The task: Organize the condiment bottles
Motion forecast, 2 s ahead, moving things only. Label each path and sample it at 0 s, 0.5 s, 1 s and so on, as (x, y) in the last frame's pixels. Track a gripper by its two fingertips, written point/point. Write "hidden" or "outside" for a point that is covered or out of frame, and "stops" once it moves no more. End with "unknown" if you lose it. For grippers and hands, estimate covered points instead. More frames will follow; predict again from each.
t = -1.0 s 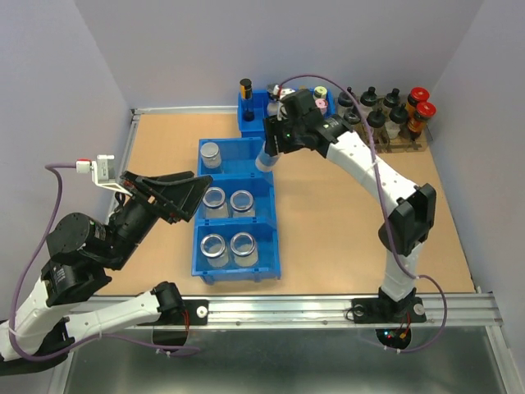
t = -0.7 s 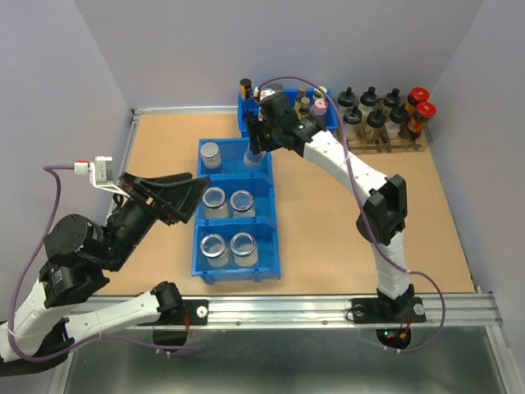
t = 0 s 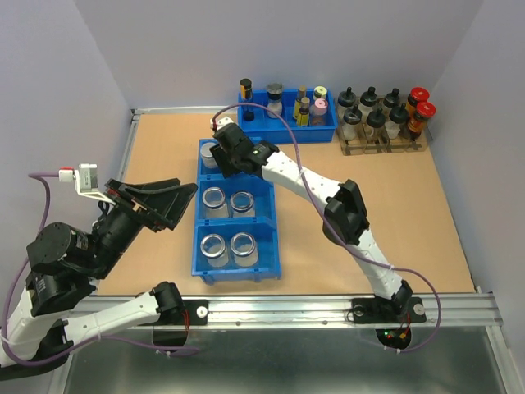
left gripper: (179, 181)/(197, 186) (175, 182)/(193, 188) (215, 167)/(236, 172) (255, 163)/(276, 166) (272, 161)/(291, 163)
right gripper: (226, 175)/(235, 162) (226, 170)/(242, 163) (295, 188)/(317, 185) (330, 195)/(350, 214) (345, 199)/(365, 228)

